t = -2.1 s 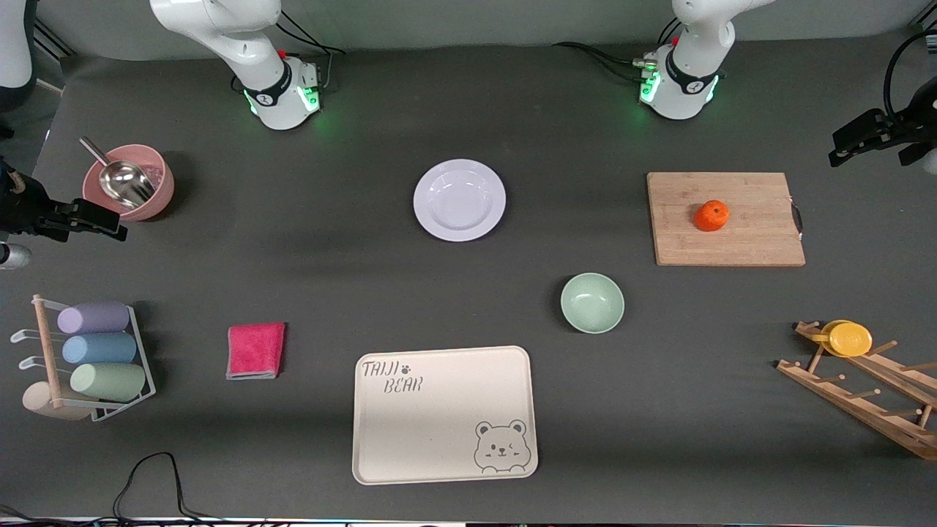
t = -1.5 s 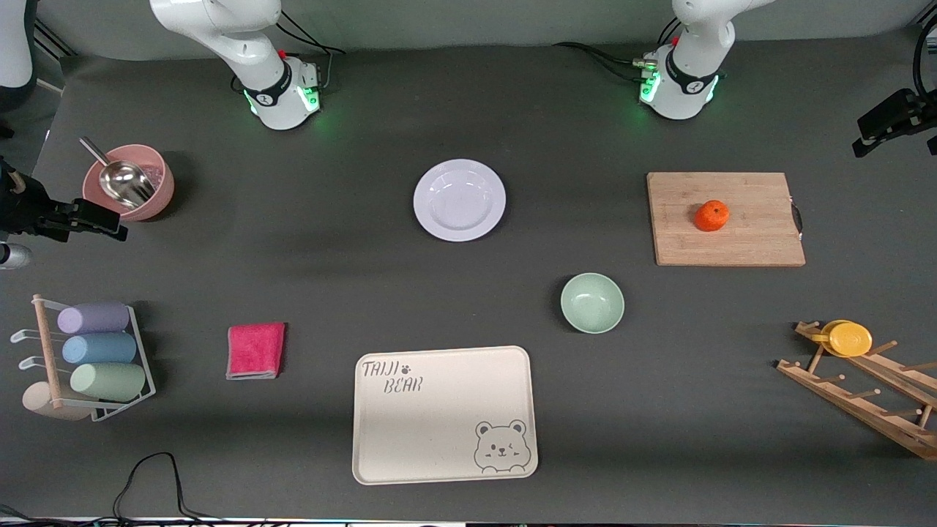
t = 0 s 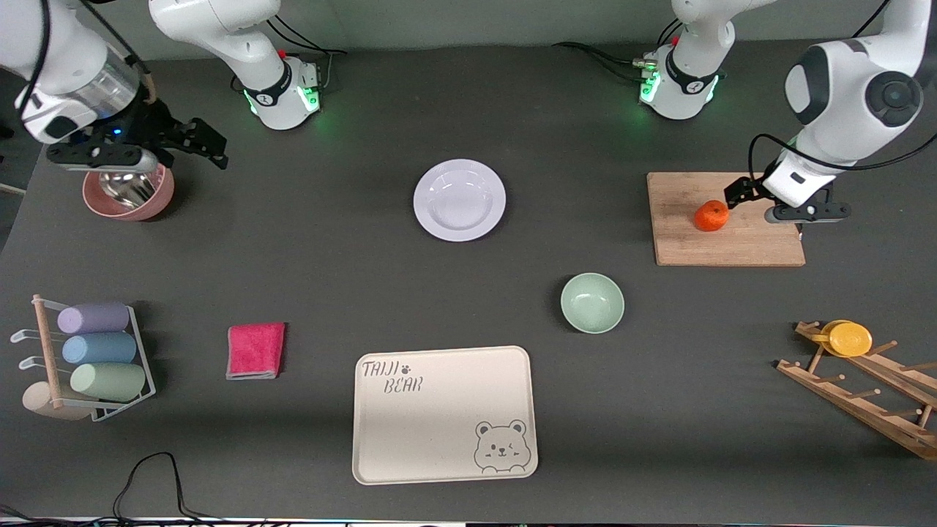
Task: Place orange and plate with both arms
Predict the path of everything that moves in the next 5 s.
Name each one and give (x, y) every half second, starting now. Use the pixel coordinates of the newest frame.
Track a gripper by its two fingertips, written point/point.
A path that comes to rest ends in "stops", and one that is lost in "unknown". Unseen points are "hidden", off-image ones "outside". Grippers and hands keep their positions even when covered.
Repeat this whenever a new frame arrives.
orange: (712, 215) (712, 215) (711, 215) (711, 216) (722, 207) (753, 169) (751, 120) (679, 104) (601, 107) (548, 111) (503, 110)
robot's left gripper: (731, 205)/(775, 203) (712, 206)/(751, 203) (697, 216)/(734, 214) (694, 219)/(722, 218) (699, 215)/(726, 214) (740, 169)/(773, 167) (734, 118)/(771, 113) (658, 106)/(695, 99) (576, 109)/(611, 102) (527, 113)/(561, 108) (482, 108)/(515, 106)
robot's right gripper: (174, 164)/(224, 166) (201, 155)/(250, 154) (225, 165)/(266, 156) (263, 187)/(292, 173) (303, 195)/(322, 178) (328, 208)/(341, 192) (346, 213)/(355, 197) (357, 209)/(363, 192) (360, 207)/(365, 194) stops

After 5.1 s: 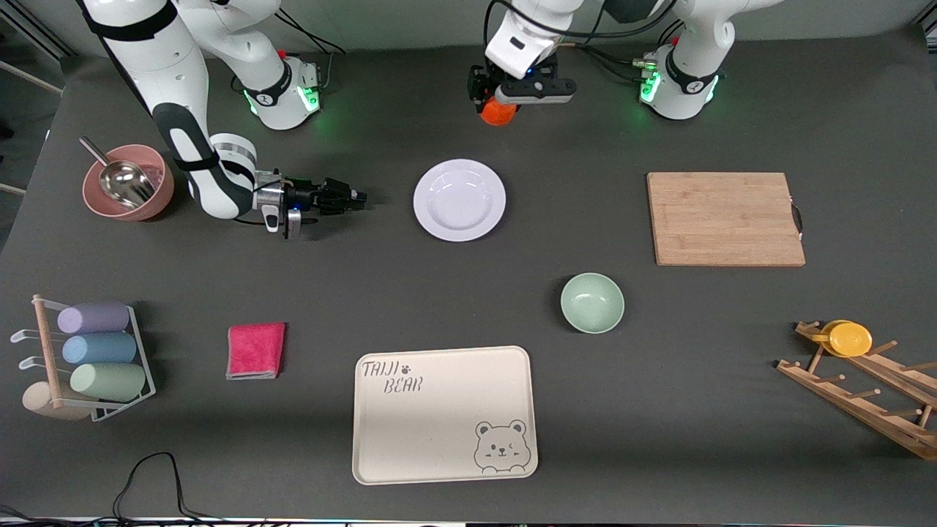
orange: (498, 110) (488, 121) (489, 131) (491, 140) (494, 134) (516, 140) (558, 163) (611, 197) (565, 206) hidden (461, 196)
robot's left gripper: (479, 110)/(511, 109) (469, 122)/(498, 122) (469, 140)/(499, 139) (476, 144)/(507, 142) (476, 133)/(509, 131) (489, 133)/(523, 131) (549, 161)/(585, 158) (595, 198)/(631, 192) (540, 206)/(575, 197) (450, 187)/(481, 181) (440, 194)/(467, 190)

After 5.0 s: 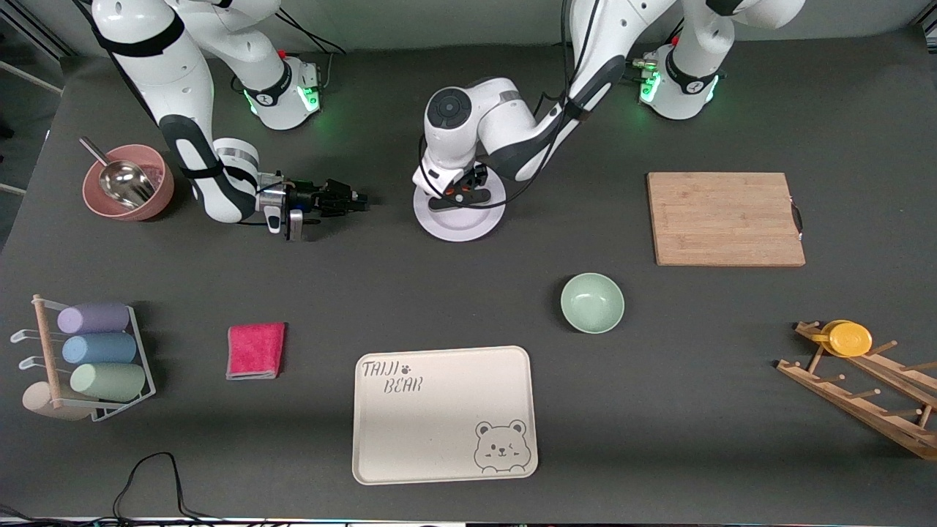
orange: (461, 196) (461, 201) (461, 201) hidden (461, 201) (461, 201) (462, 201) (463, 205) (459, 214) (456, 260) (459, 346)
pale lavender plate: (460, 199) (460, 199) (460, 199) (460, 199) (460, 199) (460, 199) (460, 199) (462, 205) (457, 213) (454, 259) (457, 343)
robot's left gripper: (440, 194)/(467, 189) (444, 202)/(470, 198) (443, 202)/(478, 195) (458, 221)/(499, 208) (560, 256)/(607, 235) (732, 277)/(785, 258) (805, 239)/(862, 229) (826, 216)/(886, 207) (815, 179)/(875, 173) (806, 171)/(866, 168) (816, 164)/(873, 164)
robot's right gripper: (365, 206)/(367, 199) (365, 206)/(367, 199) (365, 207)/(368, 199) (368, 208)/(371, 201) (386, 209)/(389, 201) (416, 207)/(419, 199) (426, 207)/(428, 201) (427, 209)/(427, 208) (425, 209)/(425, 208) (413, 255)/(414, 254) (413, 352)/(413, 352)

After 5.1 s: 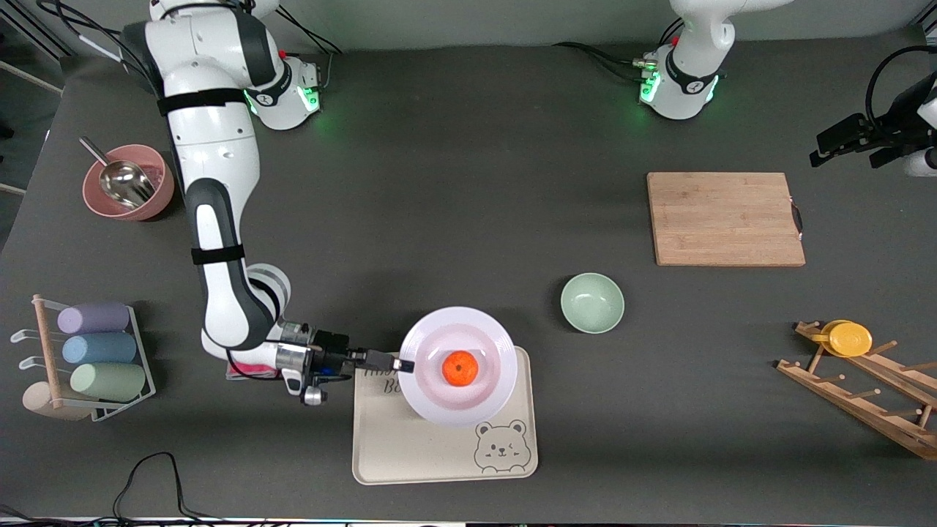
orange: (460, 369) (458, 402) (454, 401) stops
pale lavender plate: (458, 366) (457, 400) (452, 400) stops
robot's left gripper: (814, 162)/(870, 163) (804, 163)/(861, 166) (797, 168)/(856, 172) stops
robot's right gripper: (415, 369)/(415, 368) (413, 401)/(413, 401) (411, 400)/(411, 400) (411, 398)/(411, 398) (410, 398)/(412, 398) (405, 398)/(410, 397) (393, 399)/(401, 398) (325, 401)/(341, 396) (216, 366)/(246, 357) (102, 288)/(147, 281) (77, 248)/(130, 243)

